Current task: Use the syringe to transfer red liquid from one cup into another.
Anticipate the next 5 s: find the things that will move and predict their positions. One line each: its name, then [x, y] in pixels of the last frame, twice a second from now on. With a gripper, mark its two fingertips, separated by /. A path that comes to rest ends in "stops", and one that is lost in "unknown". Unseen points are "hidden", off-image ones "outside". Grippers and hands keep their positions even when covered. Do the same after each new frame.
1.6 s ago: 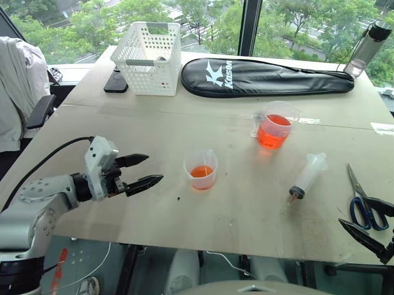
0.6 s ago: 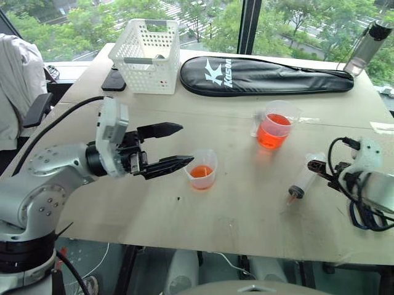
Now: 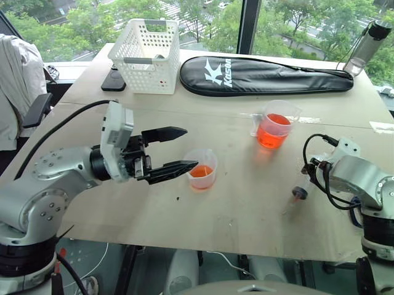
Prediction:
clear plastic syringe: [310, 177] [325, 131] [334, 86] [312, 61] [284, 91] [284, 95] [282, 96] [281, 96] stops
left gripper: [188, 132]/[199, 162] [188, 125]/[200, 155] [187, 112]/[201, 140] [184, 69]/[208, 91] [215, 30]/[241, 51] [251, 36]/[275, 55] [270, 45]/[290, 60] [278, 51]/[291, 58] [283, 52]/[290, 57] stops
right gripper: [317, 172]/[303, 168] [331, 127]/[315, 125] [340, 84]/[321, 84] [324, 61]/[301, 59] [295, 87]/[276, 86] [294, 90]/[275, 90] [293, 90]/[273, 90] [292, 91]/[272, 92] [291, 91]/[272, 92] stops

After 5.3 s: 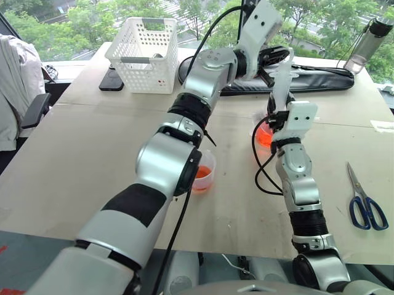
clear plastic syringe: [280, 96] [286, 89] [256, 57] [213, 83] [191, 117] [190, 120] [190, 118] [191, 117] [191, 118] [190, 123] [192, 126]
left gripper: [283, 49]/[290, 52] [262, 49]/[279, 71] [209, 57]/[228, 73] [174, 66]/[190, 80] [155, 73]/[169, 92] [154, 65]/[171, 83] [153, 65]/[173, 80] [160, 67]/[183, 80] [180, 74]/[190, 81] [182, 86]/[190, 92] [184, 90]/[192, 97]
right gripper: [290, 93]/[271, 93] [297, 89]/[276, 90] [271, 59]/[243, 60] [225, 84]/[201, 93] [200, 114]/[182, 129] [198, 116]/[182, 131] [197, 114]/[182, 128] [197, 113]/[182, 127] [198, 114]/[183, 127] [197, 117]/[181, 131] [198, 119]/[183, 134]

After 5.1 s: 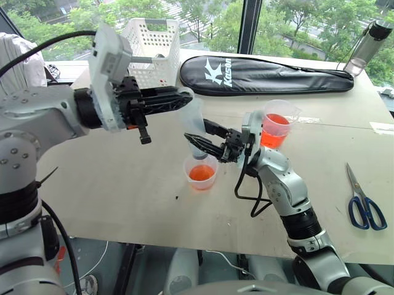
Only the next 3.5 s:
clear plastic syringe: [193, 126] [193, 119] [197, 86] [198, 87] [195, 89] [151, 63] [147, 135] [156, 150]
left gripper: [184, 90]/[193, 98] [183, 78]/[191, 85] [153, 52]/[162, 56] [183, 76]/[190, 82] [196, 79]/[207, 88] [149, 50]/[158, 52] [153, 125]/[158, 129] [167, 139]/[172, 144]
right gripper: [199, 119]/[184, 134] [199, 111]/[183, 125] [206, 80]/[185, 93] [206, 81]/[187, 94] [204, 81]/[187, 98] [249, 103]/[236, 134] [284, 133]/[278, 176] [280, 145]/[271, 187]

